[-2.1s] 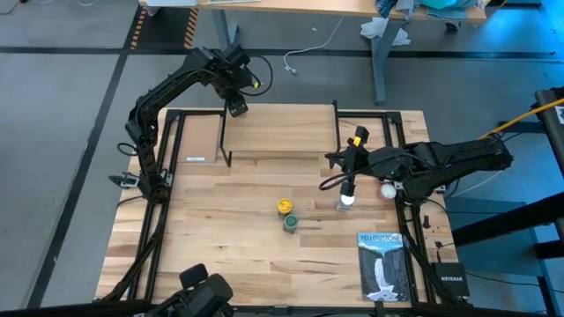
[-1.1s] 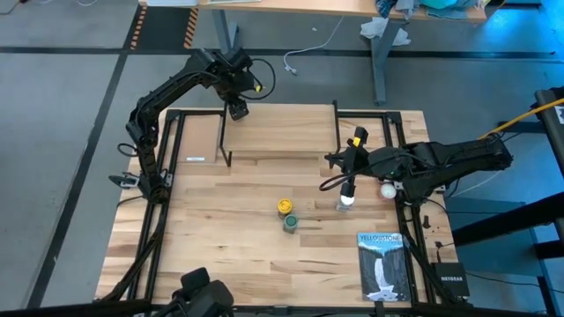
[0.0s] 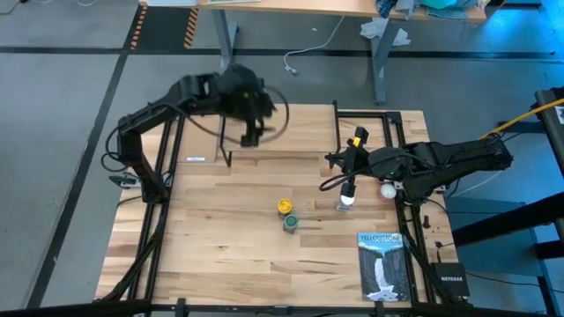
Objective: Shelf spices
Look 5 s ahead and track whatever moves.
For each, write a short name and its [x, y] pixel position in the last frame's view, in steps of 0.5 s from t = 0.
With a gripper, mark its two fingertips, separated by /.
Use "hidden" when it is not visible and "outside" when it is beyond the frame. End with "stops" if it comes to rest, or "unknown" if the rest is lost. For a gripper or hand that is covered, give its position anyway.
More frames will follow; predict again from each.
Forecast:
robot's left gripper: [276, 110]/[275, 128] [283, 171]/[275, 185] [287, 192]/[278, 206] [293, 199]/[285, 212] [292, 201]/[285, 214] [291, 199]/[284, 213] [289, 196]/[282, 211] [291, 198]/[282, 216] [290, 202]/[284, 214] [288, 201]/[282, 212] [284, 173]/[279, 186]

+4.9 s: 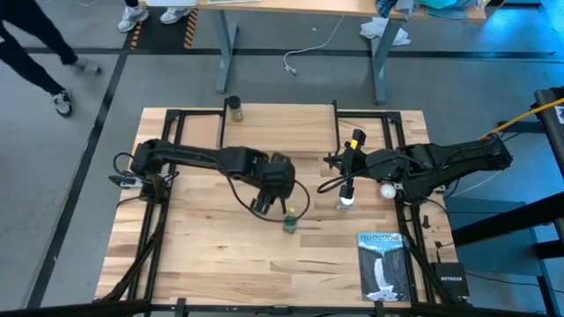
yellow-capped spice jar: hidden hidden [266, 117] [261, 110] [257, 104] [258, 105] stops
robot's left gripper: [285, 182]/[280, 194] [281, 139]/[279, 153] [273, 107]/[273, 121] [256, 93]/[259, 106] [253, 93]/[256, 105] [257, 97]/[260, 108] [256, 98]/[259, 111] [259, 97]/[262, 112] [265, 83]/[269, 100] [287, 126]/[284, 145] [292, 189]/[283, 206]

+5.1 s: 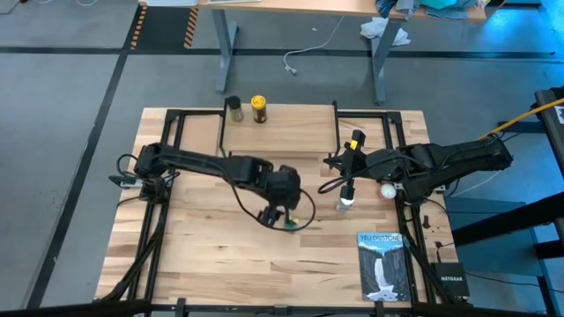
green-capped spice jar: [290, 224] hidden hidden hidden hidden hidden [285, 113] [282, 105] [283, 104] [286, 109] [288, 110]
robot's left gripper: [294, 194]/[285, 213] [297, 211]/[288, 231] [294, 216]/[287, 235] [296, 213]/[292, 224] [303, 187]/[298, 199] [296, 137]/[294, 149] [288, 114]/[288, 125] [285, 96]/[286, 106] [283, 96]/[284, 107] [287, 100]/[288, 110] [289, 101]/[289, 114]

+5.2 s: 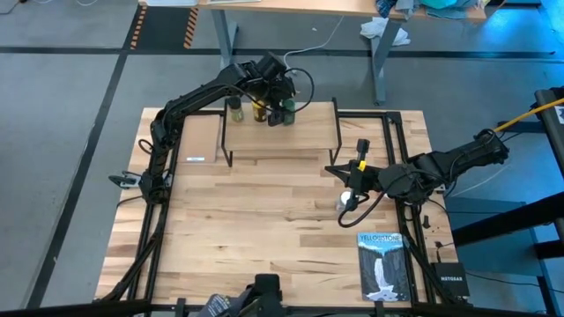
robot's left gripper: [290, 101]/[290, 113] [293, 95]/[294, 108] [294, 103]/[293, 120] [293, 183]/[289, 197] [290, 220]/[289, 229] [262, 236]/[263, 245] [271, 217]/[274, 224] [286, 186]/[289, 193] [297, 187]/[298, 195] [297, 188]/[297, 196] [297, 192]/[297, 200]
robot's right gripper: [326, 168]/[326, 168] [326, 168]/[326, 168] [327, 169]/[327, 169] [328, 164]/[329, 160] [327, 175]/[327, 175] [346, 194]/[346, 194] [343, 188]/[344, 185] [330, 203]/[335, 190] [340, 208]/[347, 194] [347, 210]/[355, 195] [340, 202]/[349, 189]

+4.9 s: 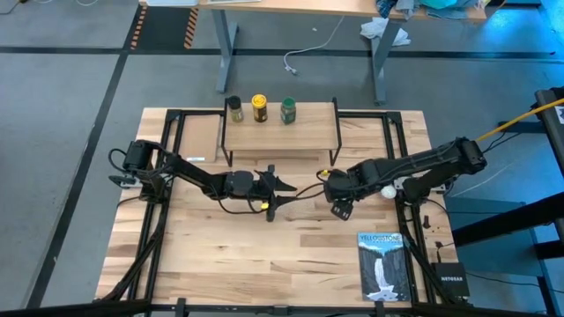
white-capped spice jar: hidden hidden hidden hidden hidden hidden [318, 178] [317, 120] [314, 106] stops
robot's right gripper: [341, 203]/[350, 189] [340, 203]/[349, 189] [344, 204]/[353, 190] [342, 207]/[351, 194] [340, 209]/[349, 196] [339, 208]/[345, 198] [321, 184]/[328, 174] [321, 122]/[331, 115] [316, 107]/[324, 99] [321, 104]/[329, 96] [320, 104]/[329, 96]

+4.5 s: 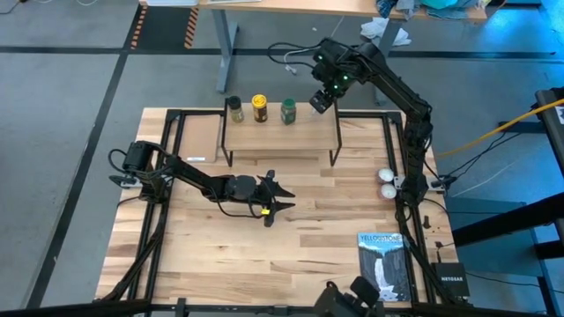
robot's left gripper: [295, 198]/[295, 206] [295, 198]/[295, 205] [294, 199]/[294, 207] [294, 200]/[294, 208] [294, 201]/[293, 209] [294, 201]/[293, 209] [293, 202]/[293, 209] [293, 202]/[293, 209] [293, 203]/[292, 210] [293, 203]/[293, 205] [278, 167]/[278, 167]
robot's right gripper: [321, 104]/[329, 96] [320, 104]/[329, 96] [317, 107]/[325, 100] [317, 108]/[325, 101] [314, 111]/[324, 102] [313, 112]/[323, 101] [313, 110]/[322, 98] [309, 111]/[318, 98] [298, 121]/[305, 108] [355, 136]/[356, 136] [356, 174]/[356, 174]

